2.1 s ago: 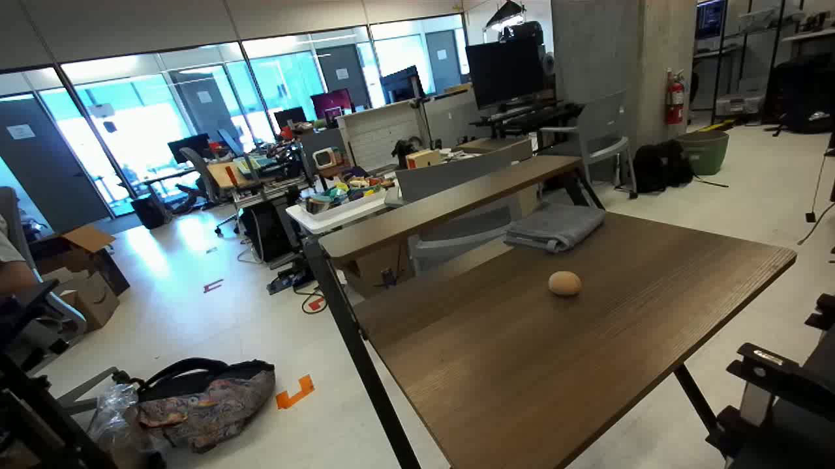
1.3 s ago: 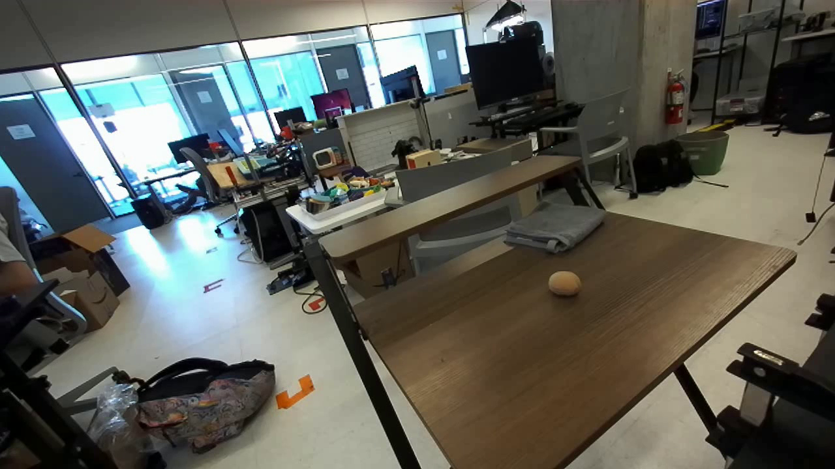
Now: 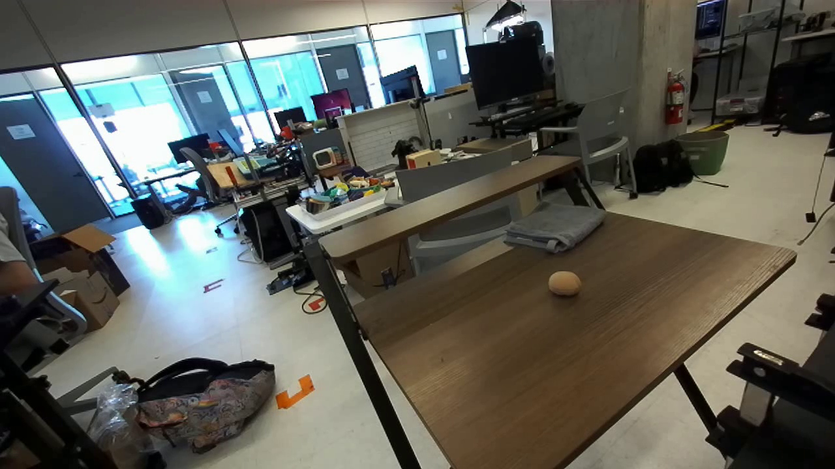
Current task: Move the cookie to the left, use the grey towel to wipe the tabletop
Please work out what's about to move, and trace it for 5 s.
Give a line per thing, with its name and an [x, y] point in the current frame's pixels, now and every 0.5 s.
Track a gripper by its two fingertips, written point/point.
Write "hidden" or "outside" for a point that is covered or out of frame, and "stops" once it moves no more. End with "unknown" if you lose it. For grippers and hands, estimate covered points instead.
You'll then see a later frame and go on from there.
gripper: outside outside outside outside [650, 42]/[602, 47] [636, 76]/[590, 82] [618, 91]/[573, 96] [573, 178]/[530, 187] [586, 231]/[543, 247] [596, 234]/[553, 251] [596, 234]/[553, 251]

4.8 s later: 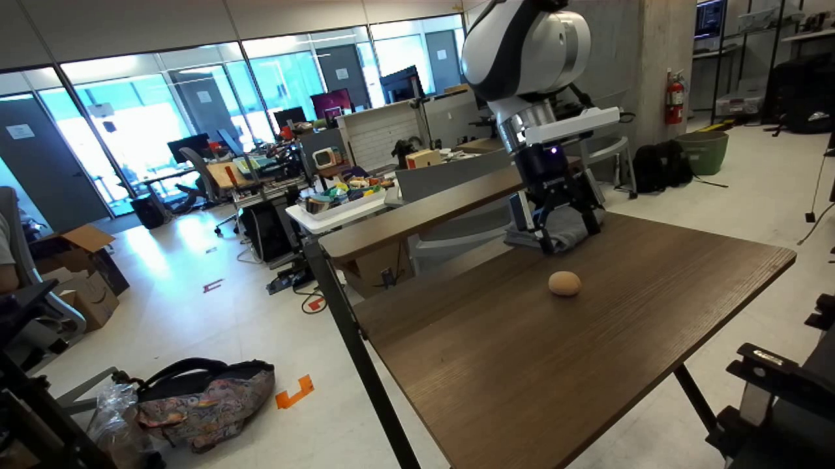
toy chocolate chip cookie: [564, 283] [564, 283] [564, 283] [564, 283] [562, 284] [560, 287] [558, 288] [566, 291] [581, 292] [594, 293] [598, 293]
gripper: [596, 234]/[553, 251] [596, 234]/[553, 251] [596, 234]/[553, 251] [575, 237]/[531, 252] [573, 255]/[527, 271] [567, 273]/[521, 289] [572, 289]/[532, 303] [568, 291]/[555, 296] [562, 278]/[560, 278] [581, 281]/[553, 292] [601, 272]/[555, 296]

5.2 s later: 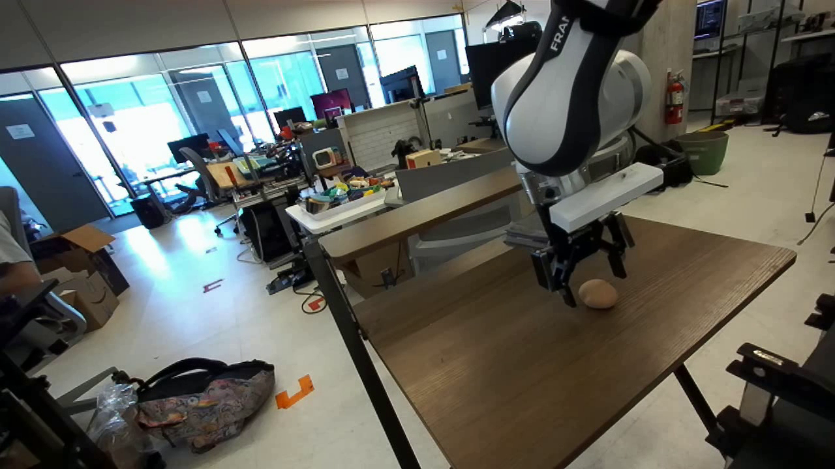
toy chocolate chip cookie: [598, 293] [598, 292] [598, 291] [599, 290] [600, 287] [593, 277] [540, 253] [499, 276] [478, 298] [481, 298] [487, 297]
gripper: [620, 277]/[574, 303] [637, 294]/[605, 315] [635, 293]/[604, 313] [637, 278]/[593, 306] [615, 295]/[595, 307] [607, 295]/[603, 297] [543, 268]/[538, 271] [502, 290]/[498, 292] [485, 313]/[478, 316] [495, 285]/[466, 301] [507, 238]/[470, 263]

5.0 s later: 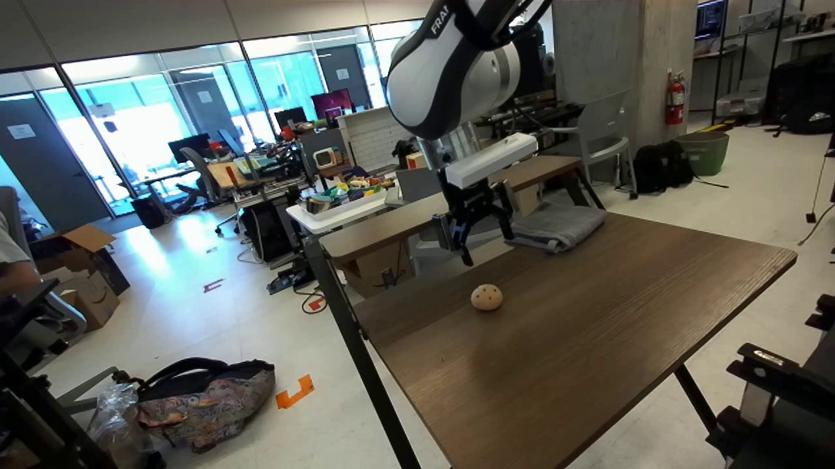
folded grey towel: [555, 228] [555, 228] [555, 228] [555, 228] [555, 228] [554, 229] [553, 229] [553, 232] [552, 246] [564, 275] [576, 309]
gripper: [507, 238]/[470, 263] [547, 219]/[508, 241] [567, 208]/[525, 219] [564, 224]/[522, 230] [576, 215]/[535, 221] [580, 234]/[538, 240] [579, 238]/[537, 243] [579, 239]/[537, 245] [584, 263]/[542, 273] [611, 291]/[568, 309] [633, 319]/[593, 347]

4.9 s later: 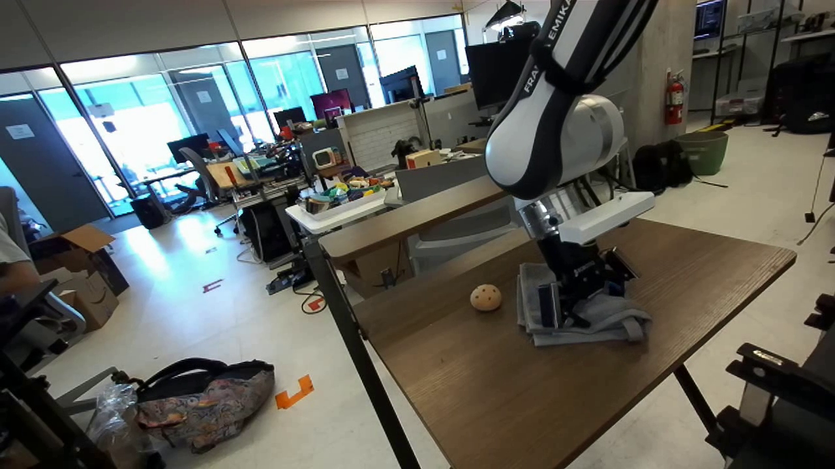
toy chocolate chip cookie: [485, 298] [485, 298] [470, 305] [461, 309] [462, 306] [461, 294] [454, 292] [447, 291] stops
folded grey towel: [577, 309] [574, 312] [539, 350] [515, 375] [527, 356] [537, 332] [527, 330] [518, 329] [515, 327] stops
gripper: [632, 319]/[592, 347] [632, 318]/[593, 346] [598, 349]/[569, 391] [566, 363]/[544, 415] [578, 349]/[549, 397] [584, 330]/[549, 369] [574, 328]/[538, 366] [557, 312]/[519, 346] [534, 299]/[493, 326] [538, 305]/[495, 330] [536, 324]/[495, 353]

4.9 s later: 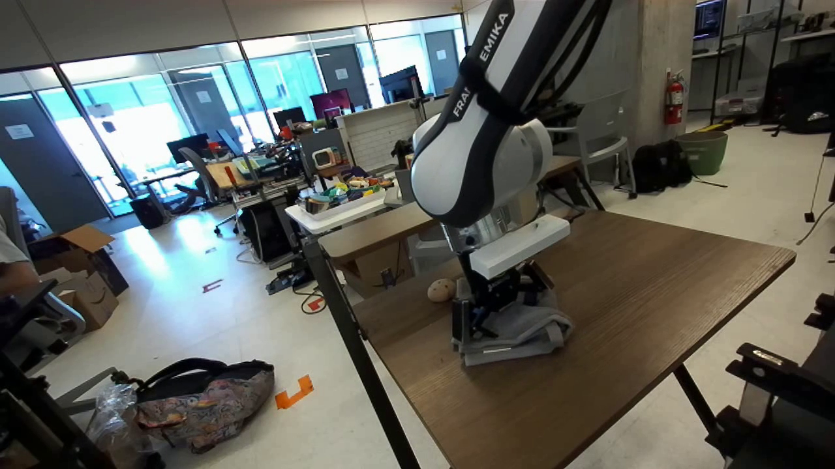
folded grey towel: [510, 323] [510, 322] [509, 320] [513, 312] [552, 286] [579, 273] [597, 258] [609, 240] [625, 227] [668, 240] [669, 273]
gripper: [537, 325]/[495, 353] [536, 324]/[495, 352] [535, 324]/[494, 352] [533, 319]/[489, 343] [574, 301]/[526, 313] [619, 284]/[569, 292] [614, 273]/[564, 280] [629, 241]/[582, 242] [647, 245]/[600, 248] [694, 249]/[648, 263] [710, 274]/[676, 298]

